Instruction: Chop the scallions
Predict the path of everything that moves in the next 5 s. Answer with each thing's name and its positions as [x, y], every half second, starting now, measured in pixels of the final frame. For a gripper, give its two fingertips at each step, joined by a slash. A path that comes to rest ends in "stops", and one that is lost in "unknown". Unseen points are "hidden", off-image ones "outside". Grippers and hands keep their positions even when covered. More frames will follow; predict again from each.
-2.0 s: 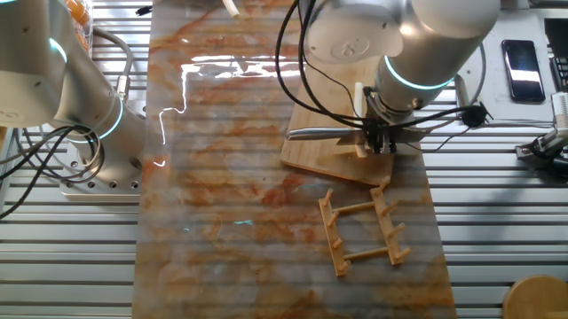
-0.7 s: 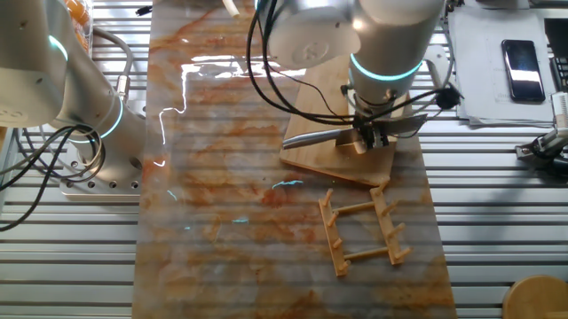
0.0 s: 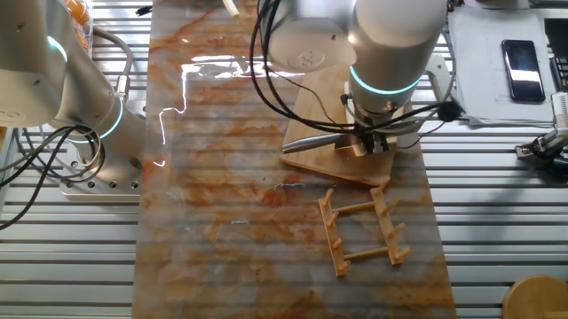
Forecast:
steel cleaver: [356, 137] [365, 129] [368, 126] [366, 127] [362, 130] [359, 131] [358, 131] [362, 131] [364, 130] [367, 128] [371, 118]
long white scallion stalk: [353, 119] [358, 114] [359, 112] [358, 112] [359, 112] [360, 113] [360, 113] [360, 113] [359, 110] stops
short white scallion piece: [359, 149] [365, 143] [368, 141] [368, 141] [366, 142] [364, 144] [364, 144] [366, 145] stops
gripper: [366, 141]/[366, 141] [376, 134]/[376, 134] [380, 129]/[380, 129] [374, 132]/[374, 132] [367, 135]/[367, 136] [364, 137]/[365, 137] [366, 137]/[366, 137] [369, 137]/[369, 138] [369, 138]/[369, 138] [375, 132]/[376, 132] [376, 124]/[376, 124]

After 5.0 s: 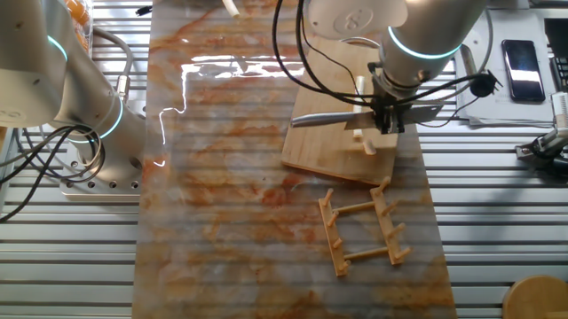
steel cleaver: [371, 118] [366, 115] [358, 114] [358, 112] [357, 110] [357, 110] [356, 112] [355, 119] [354, 123] [353, 120] [355, 113]
gripper: [376, 124]/[376, 124] [371, 123]/[371, 123] [365, 121]/[365, 121] [364, 119]/[364, 120] [363, 117]/[363, 117] [363, 117]/[363, 117] [363, 121]/[363, 121] [362, 127]/[362, 127] [360, 131]/[360, 131] [360, 126]/[360, 127] [362, 119]/[362, 120]

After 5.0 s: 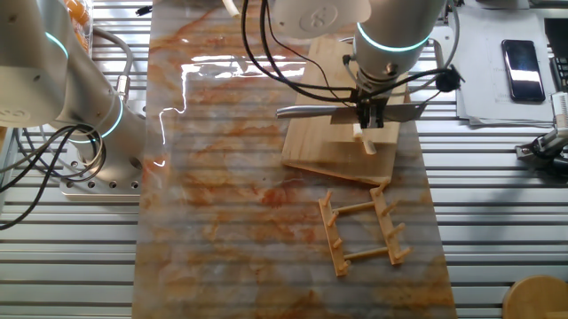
steel cleaver: [355, 113] [357, 109] [358, 106] [360, 102] [360, 102] [359, 106] [359, 108] [358, 110] stops

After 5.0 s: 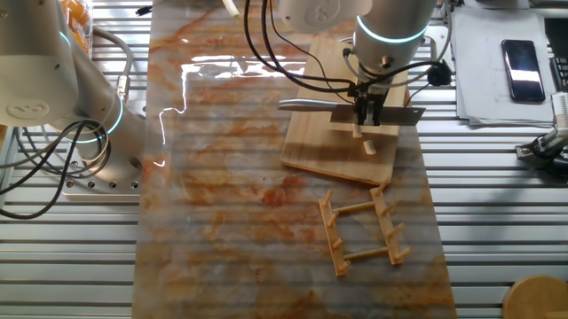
steel cleaver: [356, 113] [357, 114] [356, 116] [356, 117] [358, 117] [359, 118] [355, 120] [352, 124] [357, 119] [363, 119] [371, 126]

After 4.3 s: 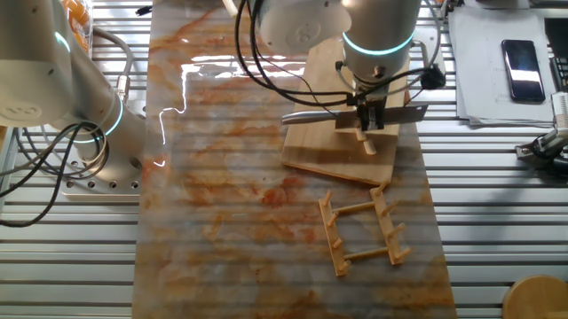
steel cleaver: [359, 117] [368, 123] [376, 130] [384, 136] [392, 142] [400, 148] [408, 155] [416, 161] [424, 167] [432, 174] [440, 180]
short white scallion piece: [369, 147] [370, 149] [370, 151] [371, 153] [372, 155] [372, 157] [373, 159] [373, 161] [374, 163] stops
short white scallion piece: [361, 136] [361, 137] [361, 139] [361, 141] [361, 143] [361, 145] [361, 147] [361, 149] [361, 151] stops
gripper: [369, 121]/[369, 122] [369, 121]/[369, 122] [362, 129]/[362, 129] [364, 133]/[364, 134] [368, 135]/[368, 135] [380, 139]/[380, 139] [399, 147]/[399, 148] [422, 161]/[422, 162] [440, 175]/[440, 175] [450, 184]/[450, 184] [454, 187]/[454, 188]

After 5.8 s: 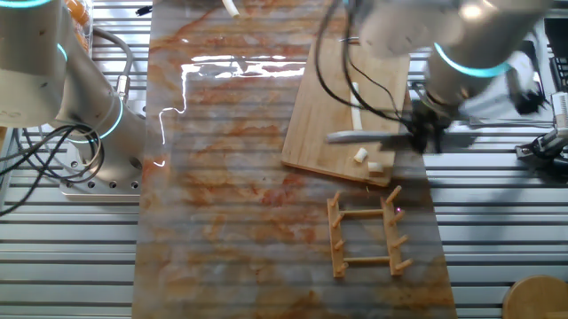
steel cleaver: [405, 140] [378, 113] [371, 101] [363, 89] [363, 89] [363, 90] [361, 90] [354, 91] [350, 95] stops
gripper: [415, 151]/[415, 152] [381, 118]/[381, 118] [368, 98]/[368, 99] [368, 99]/[368, 99] [369, 99]/[369, 99] [369, 99]/[369, 100] [368, 99]/[368, 100] [362, 103]/[362, 103] [356, 104]/[356, 105] [352, 103]/[352, 104] [358, 107]/[358, 107]

